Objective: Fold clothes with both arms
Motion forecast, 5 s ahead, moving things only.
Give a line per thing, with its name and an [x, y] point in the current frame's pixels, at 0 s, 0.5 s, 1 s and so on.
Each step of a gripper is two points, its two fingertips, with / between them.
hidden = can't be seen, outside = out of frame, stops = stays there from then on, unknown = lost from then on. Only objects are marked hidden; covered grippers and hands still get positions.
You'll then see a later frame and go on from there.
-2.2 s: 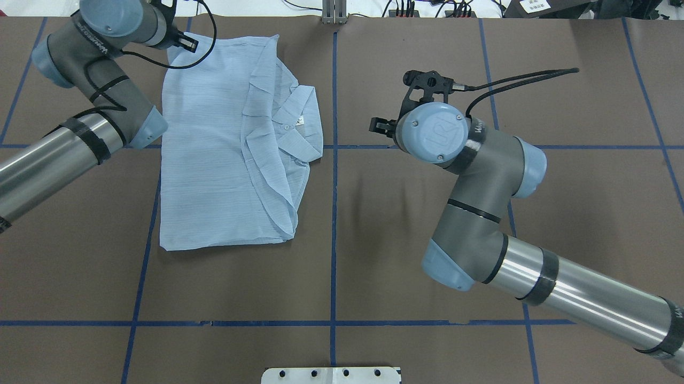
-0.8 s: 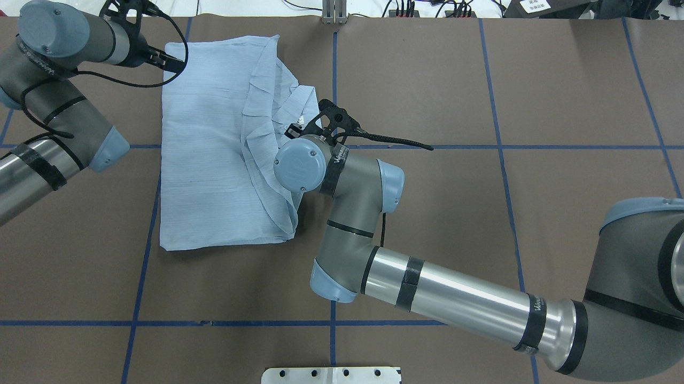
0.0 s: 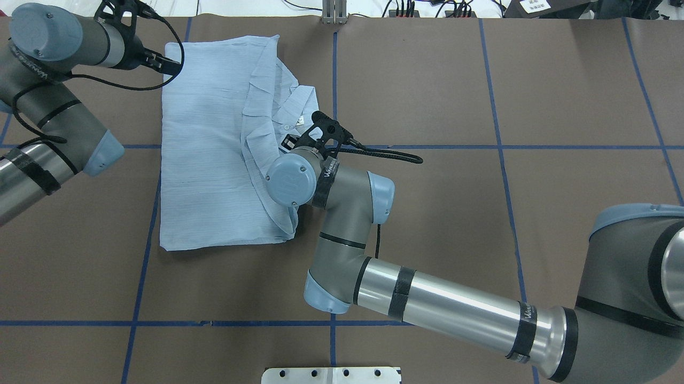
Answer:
light blue shirt: [231, 144] [231, 144] [231, 145] [240, 148] [267, 159] [295, 171] [302, 173] stops
robot's right gripper: [307, 145]/[327, 159] [310, 150]/[313, 152] [307, 149]/[307, 149] [336, 158]/[336, 158] [388, 184]/[388, 184] [381, 180]/[402, 186] [344, 160]/[384, 167] [309, 163]/[347, 164] [309, 172]/[345, 171] [315, 177]/[350, 175] [333, 181]/[367, 174]

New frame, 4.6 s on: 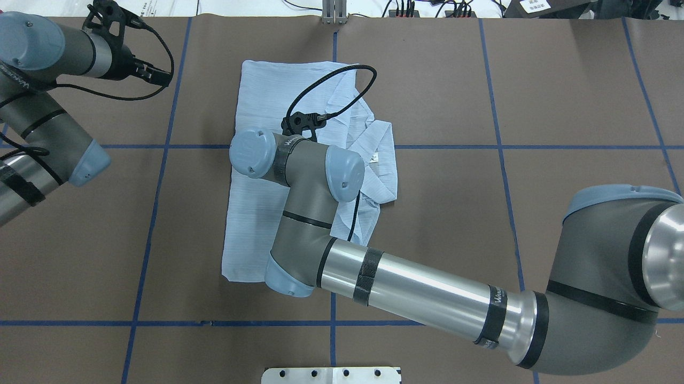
robot's left gripper: [136, 60]/[170, 77] [136, 60]/[170, 77] [136, 60]/[170, 77] [139, 62]/[173, 79] [158, 103]/[192, 112] [188, 193]/[222, 194] [209, 240]/[245, 240] [215, 249]/[248, 250] [224, 263]/[252, 265] [222, 269]/[250, 271] [234, 270]/[240, 270]
robot's right gripper: [319, 178]/[353, 175] [343, 180]/[376, 171] [411, 178]/[445, 165] [435, 165]/[476, 151] [417, 167]/[461, 165] [398, 180]/[439, 190] [392, 189]/[432, 200] stops

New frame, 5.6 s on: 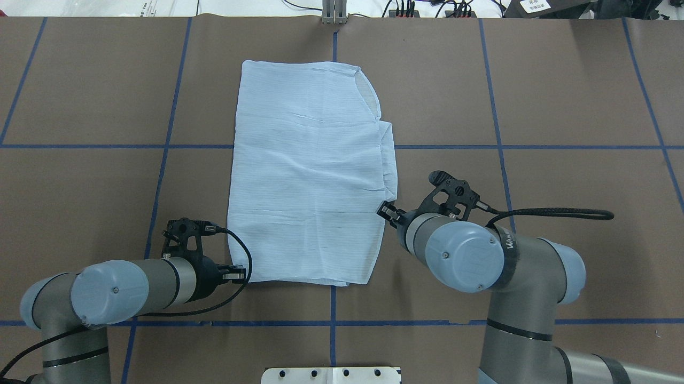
light blue shirt: [307, 174] [307, 174] [307, 174] [307, 174] [307, 174] [307, 174] [308, 174] [309, 179] [306, 198] [305, 196] [303, 182]
robot's left gripper: [240, 269]/[241, 269] [242, 269]/[242, 269] [242, 268]/[243, 268] [242, 268]/[242, 268] [242, 268]/[242, 268] [242, 268]/[242, 268] [244, 268]/[245, 268] [246, 276]/[247, 276] [253, 284]/[254, 284] [241, 241]/[242, 241] [222, 172]/[223, 173]
robot's right gripper: [385, 212]/[413, 230] [364, 245]/[379, 263] [345, 258]/[362, 279] [335, 267]/[351, 288] [333, 270]/[349, 291] [336, 273]/[343, 283] [340, 269]/[340, 269] [349, 256]/[349, 256] [366, 256]/[367, 256] [359, 218]/[359, 218] [334, 144]/[334, 144]

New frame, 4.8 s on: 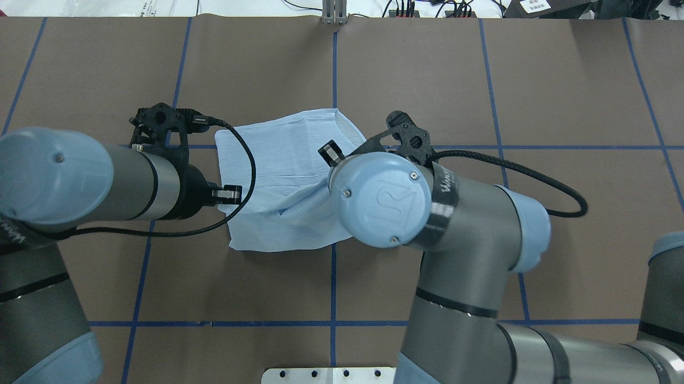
light blue shirt: [305, 186] [301, 178] [300, 172] [298, 165] [297, 162] stops
robot's left gripper: [228, 199]/[229, 199] [219, 152]/[220, 152] [221, 128]/[222, 128] [219, 113]/[219, 113] [213, 107]/[223, 109] [197, 100]/[234, 108] [197, 99]/[234, 108] [198, 98]/[235, 107] [197, 98]/[234, 107] [196, 99]/[233, 107] [184, 105]/[222, 115]
robot's right gripper: [345, 175]/[345, 176] [315, 114]/[315, 114] [316, 97]/[316, 98] [320, 101]/[320, 101] [315, 96]/[323, 104] [306, 90]/[339, 111] [351, 131]/[385, 149] [344, 165]/[379, 181] [343, 179]/[378, 194] [340, 174]/[376, 188] [381, 134]/[421, 143]

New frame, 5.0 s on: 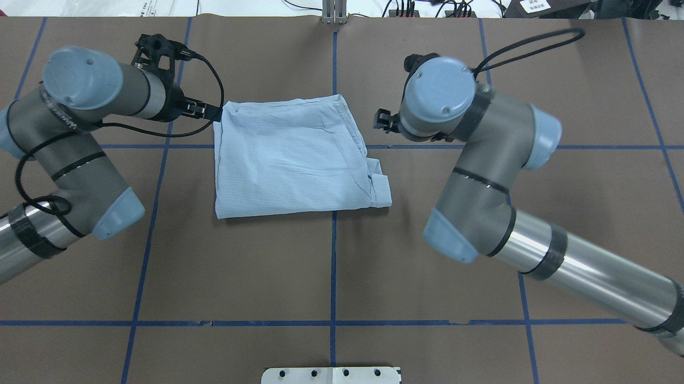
robot's left gripper: [180, 104]/[218, 114] [70, 71]/[109, 95] outside outside outside outside outside outside outside outside outside
robot's right gripper: [389, 130]/[430, 138] [511, 102]/[556, 97] [654, 120]/outside outside outside stops

